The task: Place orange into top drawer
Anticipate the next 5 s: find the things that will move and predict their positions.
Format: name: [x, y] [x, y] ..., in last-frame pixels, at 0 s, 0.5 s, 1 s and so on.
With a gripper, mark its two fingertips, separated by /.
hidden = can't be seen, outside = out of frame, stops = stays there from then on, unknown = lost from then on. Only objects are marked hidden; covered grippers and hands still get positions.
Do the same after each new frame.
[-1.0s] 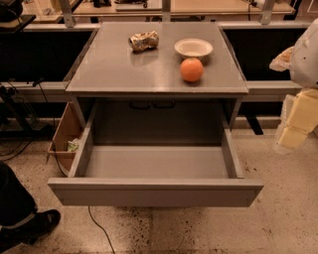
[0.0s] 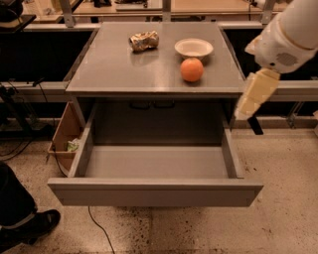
orange: [192, 70] [192, 70] [192, 70] [192, 70] [192, 70] [192, 71] [192, 75] [192, 79] [192, 80] [185, 107] [178, 129]
white robot gripper with yellowish fingers: [240, 116]/[246, 50] [214, 101]/[228, 46] [193, 92]/[211, 49] [185, 87]/[201, 51] [179, 84]/[195, 53] [177, 84]/[192, 56] [180, 87]/[191, 61] [183, 90]/[190, 67] [184, 91]/[191, 69] [176, 120]/[184, 96] [170, 143]/[177, 117]

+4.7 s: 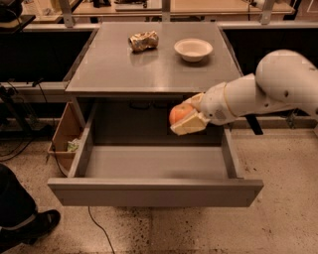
orange: [182, 116] [176, 135] [170, 143] [164, 146] [162, 149] [160, 152] [160, 153] [161, 154] [159, 154] [158, 153] [161, 155]
white robot gripper with yellowish fingers: [173, 130]/[182, 105] [168, 150]/[174, 123] [163, 157]/[168, 131] [158, 159]/[162, 134] [155, 161]/[159, 138] [154, 163]/[157, 141] [154, 166]/[158, 141] [156, 170]/[161, 140] [159, 172]/[166, 134] [167, 169]/[176, 125] [182, 160]/[195, 116]

